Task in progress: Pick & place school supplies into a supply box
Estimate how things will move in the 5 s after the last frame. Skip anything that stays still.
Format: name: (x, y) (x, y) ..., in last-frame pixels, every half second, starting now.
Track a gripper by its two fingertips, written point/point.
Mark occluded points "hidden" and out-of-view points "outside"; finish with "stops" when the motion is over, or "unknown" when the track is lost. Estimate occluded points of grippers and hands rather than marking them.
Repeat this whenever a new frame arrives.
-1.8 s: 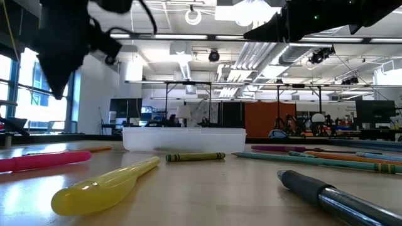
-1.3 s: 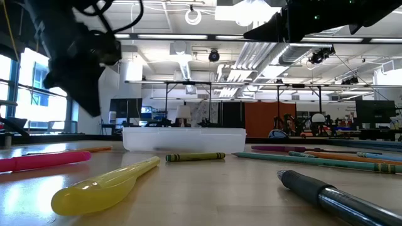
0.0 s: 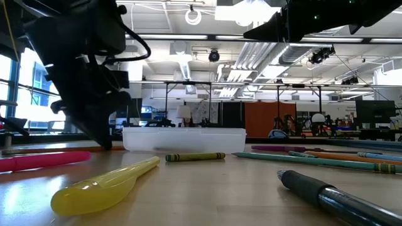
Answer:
translucent white plastic box: (184, 139) (184, 139) (184, 139) (184, 139) (184, 139) (191, 139) (203, 140) (211, 140) stops
robot's left gripper: (102, 156)/(102, 156) (98, 128)/(99, 128) (98, 125)/(103, 125) (98, 162)/(104, 164) (98, 163)/(102, 165) (102, 163)/(107, 164) (113, 160)/(119, 161) (108, 167)/(116, 169) (117, 146)/(121, 149) (115, 149)/(116, 151) (110, 177)/(115, 183)
robot's right gripper: (243, 36)/(243, 36) (243, 37)/(243, 37) (243, 37)/(243, 37) (243, 38)/(243, 38) (243, 37)/(243, 37) (242, 35)/(242, 35) (244, 32)/(244, 32) (248, 25)/(248, 25) (249, 26)/(249, 26) stops

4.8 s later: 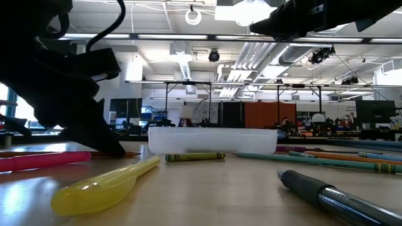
translucent white plastic box: (212, 141) (212, 141) (212, 141) (217, 137) (234, 139) stops
orange pencil with eraser: (65, 154) (65, 154) (65, 154) (74, 133) (155, 82) (160, 134) (160, 134) (160, 134) (159, 134) (157, 135) (164, 128)
robot's left gripper: (113, 171)/(116, 177) (102, 178)/(106, 185) (105, 178)/(109, 181) (129, 144)/(132, 144) (188, 85)/(192, 84) (197, 105)/(200, 105) (187, 78)/(195, 76) (179, 46)/(184, 42) (181, 44)/(184, 41) stops
robot's right gripper: (250, 28)/(250, 28) (251, 30)/(251, 30) (251, 30)/(251, 30) (251, 30)/(251, 30) (251, 30)/(251, 30) (250, 28)/(250, 28) (232, 46)/(225, 45) (191, 118)/(187, 111) (197, 129)/(193, 122) (197, 130)/(192, 125) (195, 128)/(194, 127)

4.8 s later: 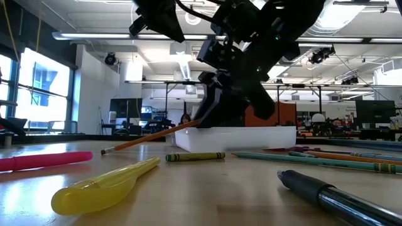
translucent white plastic box: (234, 139) (234, 139) (233, 139) (233, 139) (232, 139) (232, 139) (232, 139) (230, 140) (224, 140) stops
orange pencil with eraser: (157, 135) (174, 118) (185, 109) hidden hidden hidden hidden hidden hidden hidden hidden
robot's left gripper: (182, 43)/(184, 42) (182, 43)/(184, 42) (180, 46)/(181, 44) (180, 46)/(181, 44) (180, 46)/(181, 44) (180, 50)/(181, 49) (208, 97)/(209, 96) (182, 132)/(183, 132) (169, 116)/(171, 116) (132, 32)/(133, 30) (50, 30)/(49, 26)
robot's right gripper: (197, 130)/(193, 126) (195, 127)/(194, 126) (249, 86)/(249, 85) (261, 112)/(260, 112) (237, 101)/(234, 99) (234, 110)/(229, 108) (268, 91)/(265, 88) (284, 91)/(282, 90) (284, 91)/(282, 90) (286, 92)/(283, 91) (282, 89)/(280, 89)

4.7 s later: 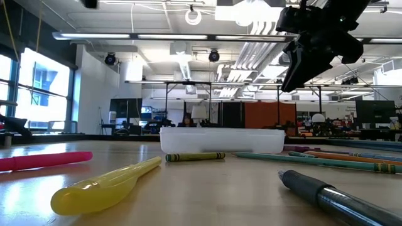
pink pen: (39, 161) (38, 161) (37, 161) (35, 159) (57, 141) (94, 116) hidden hidden hidden hidden hidden
robot's left gripper: (94, 10)/(95, 6) (32, 75)/(28, 69) (35, 128)/(27, 135) outside (4, 193)/(1, 196) (159, 83)/(162, 82) (216, 109)/(219, 109) (213, 131)/(218, 131) (183, 53)/(189, 50) outside (135, 39)/(140, 42)
robot's right gripper: (285, 92)/(283, 91) (282, 89)/(279, 88) (281, 89)/(279, 88) (280, 88)/(278, 87) (280, 88)/(277, 87) (278, 87)/(276, 86) (306, 93)/(304, 93) (304, 92)/(302, 92) (326, 87)/(323, 89) outside outside

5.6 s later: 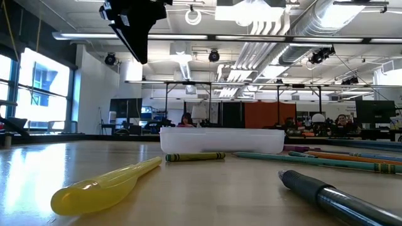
black pen: hidden hidden (341, 104) (238, 105) hidden hidden hidden hidden hidden hidden hidden
light blue pen: (383, 157) (383, 157) (383, 157) (383, 157) (383, 157) (383, 157) (383, 157) (346, 143) (284, 120) (223, 96) hidden
robot's left gripper: (141, 61)/(146, 64) (144, 62)/(148, 64) (160, 43)/(164, 44) (161, 42)/(165, 43) (162, 42)/(166, 42) (171, 39)/(176, 39) (170, 39)/(175, 39) (170, 39)/(175, 39) (171, 39)/(175, 39) (151, 21)/(153, 19) (143, 3)/(146, 0)
robot's right gripper: outside outside (312, 97)/(311, 97) (225, 99)/(225, 99) (223, 120)/(224, 115) (306, 80)/(305, 81) outside outside (336, 101)/(336, 101) (208, 87)/(208, 87) (208, 115)/(208, 114)

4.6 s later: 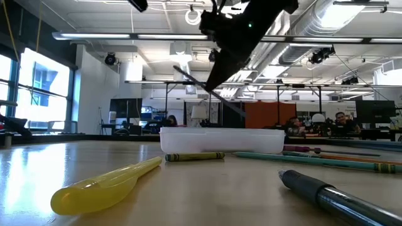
robot's left gripper: (146, 12)/(148, 10) (143, 3)/(146, 0) (143, 3)/(146, 0) (144, 3)/outside (145, 2)/outside (146, 2)/outside (146, 2)/outside (144, 3)/(147, 0) (145, 2)/outside stops
robot's right gripper: (206, 91)/(206, 91) (211, 117)/(212, 116) (218, 95)/(217, 96) (302, 119)/(303, 118) (354, 170)/(356, 166) (350, 167)/(350, 166) (254, 78)/(254, 78) (207, 117)/(207, 117) (201, 114)/(202, 110) (240, 95)/(240, 98) (304, 160)/(301, 154)

